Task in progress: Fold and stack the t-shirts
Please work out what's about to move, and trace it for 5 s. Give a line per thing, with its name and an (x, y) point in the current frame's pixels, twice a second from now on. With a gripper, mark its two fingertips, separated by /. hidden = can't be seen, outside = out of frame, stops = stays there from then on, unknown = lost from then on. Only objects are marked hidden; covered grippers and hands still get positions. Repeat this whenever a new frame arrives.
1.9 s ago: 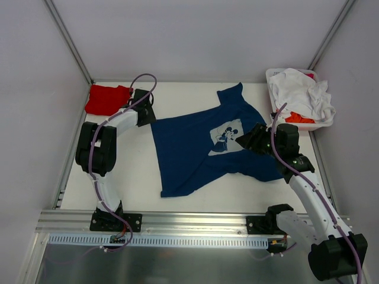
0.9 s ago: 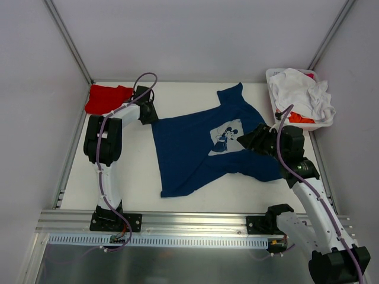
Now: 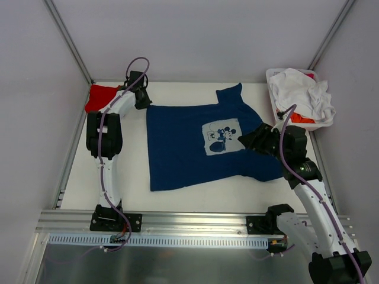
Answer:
robot's left gripper: (147, 107)/(147, 107) (143, 104)/(143, 104) (133, 111)/(149, 104) (137, 129)/(155, 121) (134, 161)/(151, 152) (139, 179)/(152, 170) (142, 183)/(150, 177) (144, 182)/(147, 179) stops
robot's right gripper: (239, 138)/(247, 140) (238, 139)/(246, 141) (238, 142)/(245, 144) (238, 143)/(246, 146) (243, 147)/(251, 151) (246, 149)/(254, 153) (248, 152)/(256, 157) (253, 159)/(261, 165) (262, 153)/(267, 162) (265, 157)/(267, 166) (264, 159)/(265, 168)

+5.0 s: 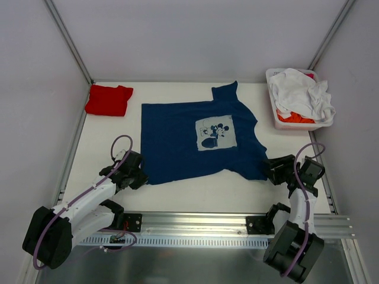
navy blue t-shirt with cartoon print: (204, 138) (204, 138) (204, 138) (204, 138) (204, 138) (204, 134) (202, 129) stops
robot's left gripper: (145, 181)/(146, 181) (145, 182)/(146, 181) (146, 182)/(146, 181) (146, 182)/(146, 181) (144, 179)/(145, 178) (143, 162)/(144, 161) (129, 155)/(130, 155) (135, 150)/(135, 150) (139, 134)/(139, 134) (140, 136)/(141, 136) (131, 138)/(147, 128)
robot's right gripper: (263, 160)/(264, 169) (275, 158)/(275, 167) (269, 164)/(269, 171) (267, 168)/(267, 168) (272, 162)/(272, 162) (274, 149)/(274, 149) (268, 137)/(268, 137) (267, 130)/(267, 130) (265, 131)/(265, 131) (264, 130)/(264, 130) (261, 122)/(263, 128)

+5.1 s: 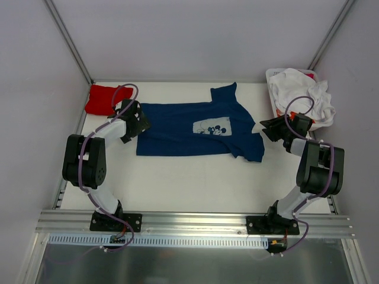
robot's left gripper: (131, 138)/(147, 128) (128, 141)/(145, 130) (129, 147)/(146, 136) stops
robot's right gripper: (261, 122)/(263, 128) (264, 121)/(267, 128) (257, 148)/(261, 154) (259, 159)/(262, 165) (260, 159)/(262, 165) (259, 160)/(260, 162) (259, 159)/(261, 162) (261, 160)/(263, 163) (261, 160)/(261, 160) (266, 145)/(266, 145) (260, 130)/(260, 130)

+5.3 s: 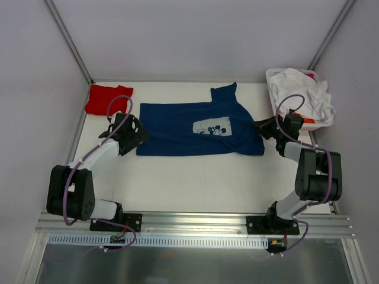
robot's right gripper: (252, 122)/(252, 122) (251, 108)/(251, 108) (249, 98)/(251, 102) (246, 100)/(248, 104) (241, 118)/(243, 121) (244, 133)/(247, 136) (243, 137)/(246, 140) (243, 130)/(245, 133) (242, 129)/(244, 132) (241, 133)/(243, 136) (241, 136)/(243, 139)

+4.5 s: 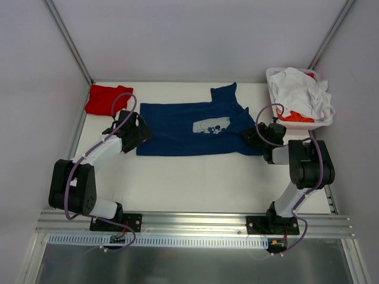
robot's left gripper: (133, 147)/(150, 136) (133, 147)/(150, 136) (133, 147)/(150, 136) (133, 147)/(150, 136) (133, 147)/(150, 136) (133, 148)/(150, 138) (134, 148)/(151, 138) (135, 148)/(152, 138) (135, 149)/(152, 139) (140, 147)/(157, 138) (138, 137)/(155, 128)
robot's right gripper: (241, 132)/(243, 134) (241, 136)/(243, 139) (241, 130)/(243, 132) (241, 130)/(243, 133) (241, 135)/(242, 136) (241, 135)/(241, 135) (238, 121)/(238, 121) (227, 114)/(228, 115) (226, 115)/(229, 118) (226, 126)/(228, 130) (218, 121)/(222, 123)

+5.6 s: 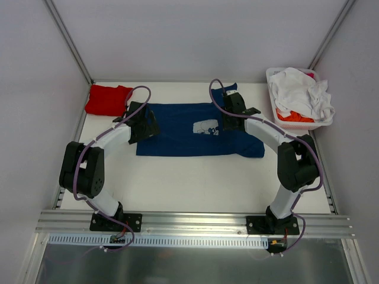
navy blue t-shirt with cartoon print: (201, 126) (201, 126) (201, 126) (201, 131) (201, 145) (200, 155) (200, 159) stops
robot's left gripper: (138, 140)/(157, 133) (141, 139)/(159, 132) (141, 140)/(159, 134) (140, 143)/(159, 137) (141, 161)/(159, 154) (138, 174)/(157, 166) (132, 180)/(151, 172) (130, 157)/(150, 148) (133, 150)/(152, 142) (133, 140)/(151, 132) (128, 139)/(142, 132)
robot's right gripper: (227, 127)/(233, 126) (228, 133)/(234, 132) (227, 139)/(233, 138) (227, 144)/(233, 144) (226, 160)/(232, 160) (225, 169)/(232, 169) (228, 170)/(235, 170) (232, 161)/(239, 161) (237, 135)/(245, 136) (237, 129)/(244, 129) (237, 128)/(244, 128)

